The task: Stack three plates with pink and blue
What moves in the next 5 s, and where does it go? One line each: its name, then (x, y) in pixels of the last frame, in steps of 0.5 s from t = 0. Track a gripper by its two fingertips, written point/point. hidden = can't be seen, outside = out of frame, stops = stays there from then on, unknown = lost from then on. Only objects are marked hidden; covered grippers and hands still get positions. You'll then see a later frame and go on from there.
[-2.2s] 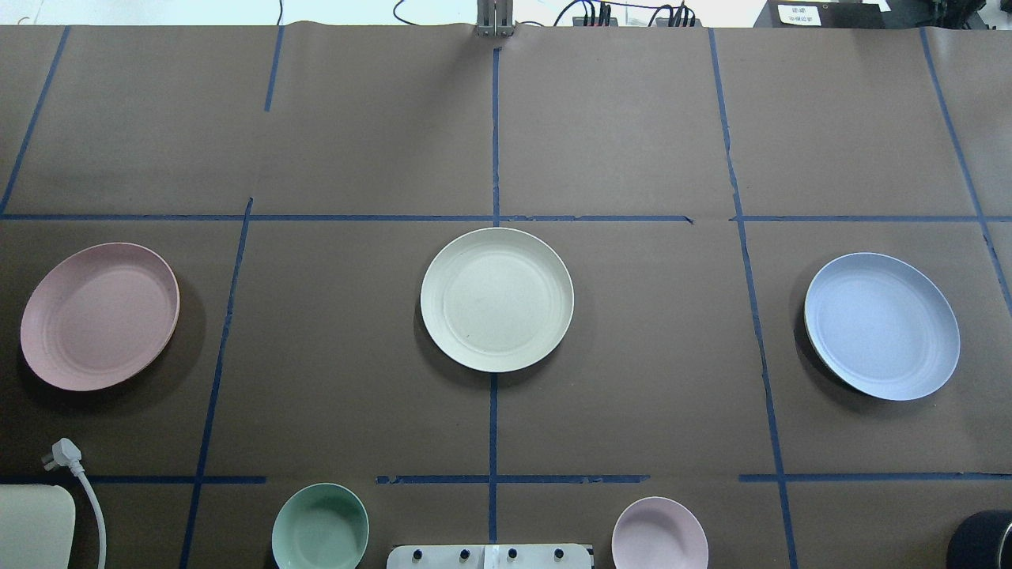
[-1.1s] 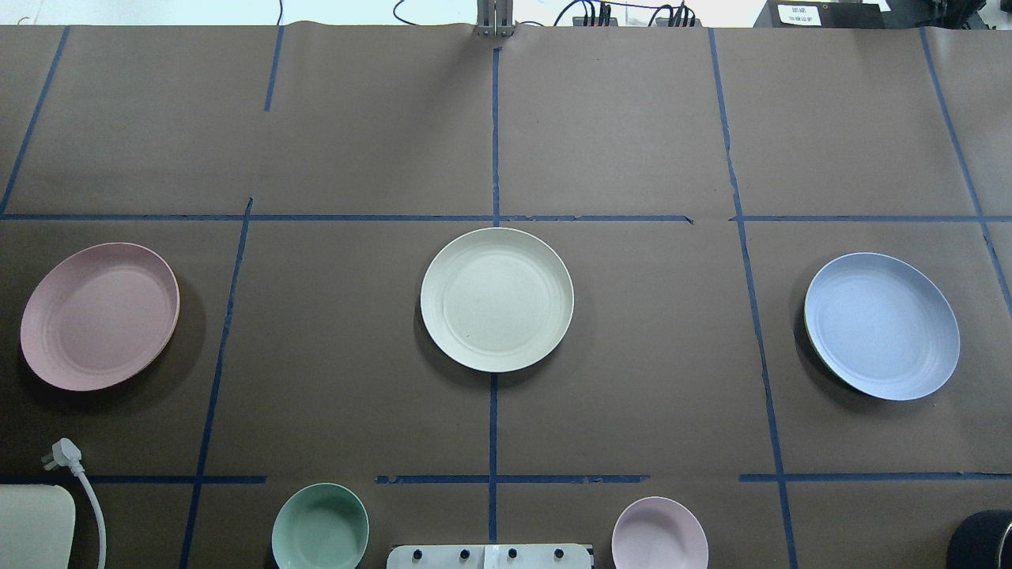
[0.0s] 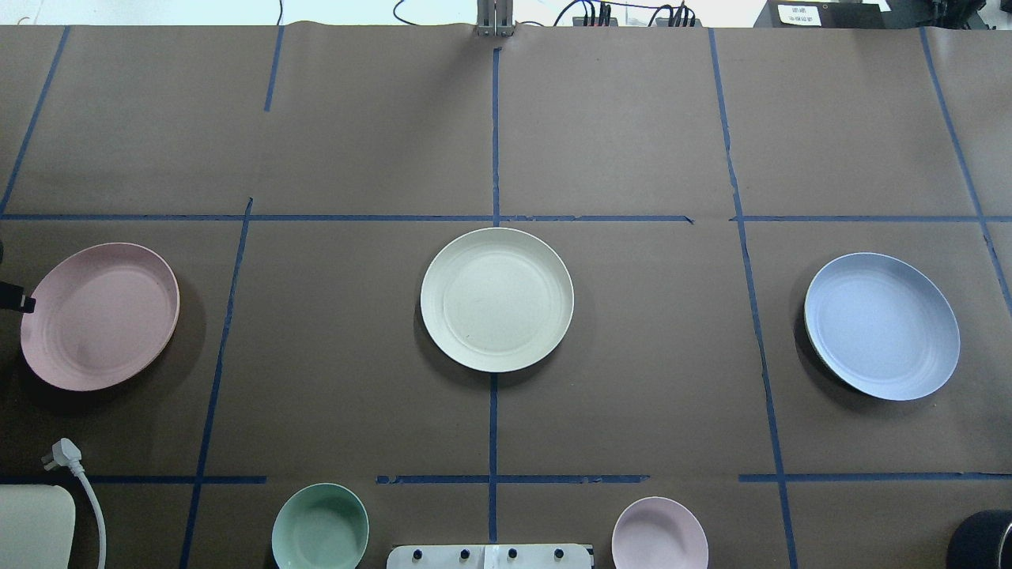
pink plate: (100, 316) (100, 316) (123, 322) (245, 276) (364, 237) (449, 276) (500, 298) stops
robot's left gripper: outside/(9, 301) outside/(26, 325) (30, 320)/(33, 320) (156, 256)/(158, 255) (327, 264)/(330, 263) (405, 306)/(408, 306) (398, 312)/(416, 307) (239, 269)/(305, 267) outside outside outside
robot's right gripper: outside outside outside outside outside outside outside outside outside outside (1006, 285)/outside

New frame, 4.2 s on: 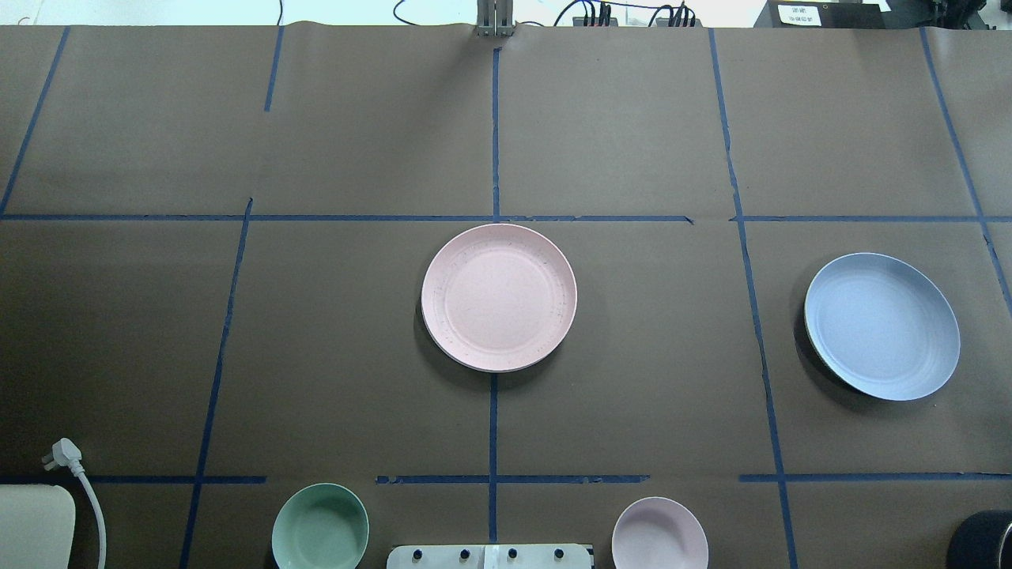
blue plate: (882, 326) (882, 326) (882, 326) (882, 326) (888, 327) (866, 329) (802, 277) (544, 251) (504, 296) stops
robot's right gripper: outside outside (962, 299)/outside (926, 327)/(973, 326) (937, 331)/(946, 331) (917, 321)/(920, 321) (800, 253)/(803, 255) (627, 262)/(630, 263) (574, 309)/(577, 310) (563, 306)/(573, 310) (589, 264)/(637, 277)

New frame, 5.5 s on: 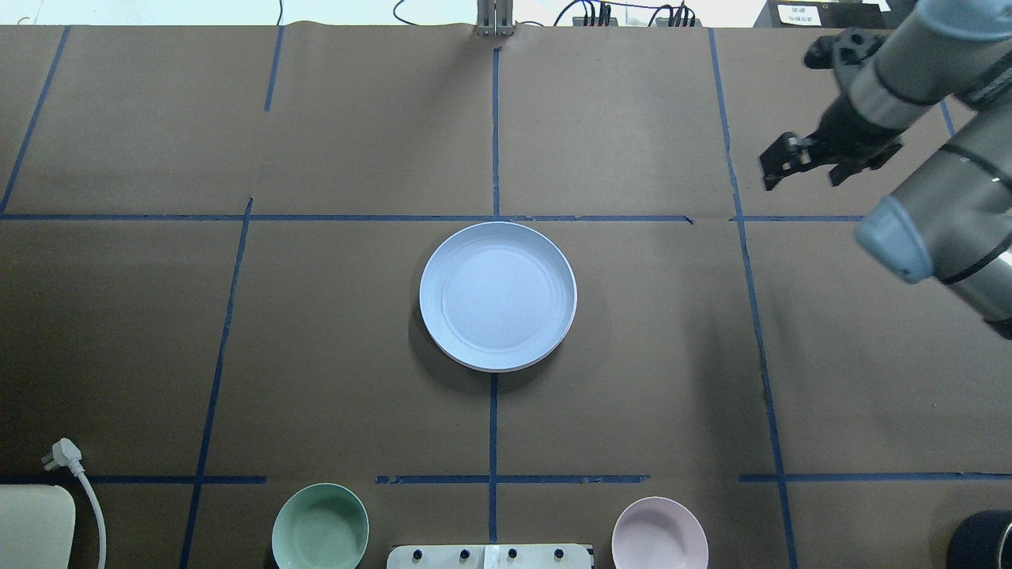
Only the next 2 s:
robot's right gripper: (762, 187)/(822, 183) outside outside stops

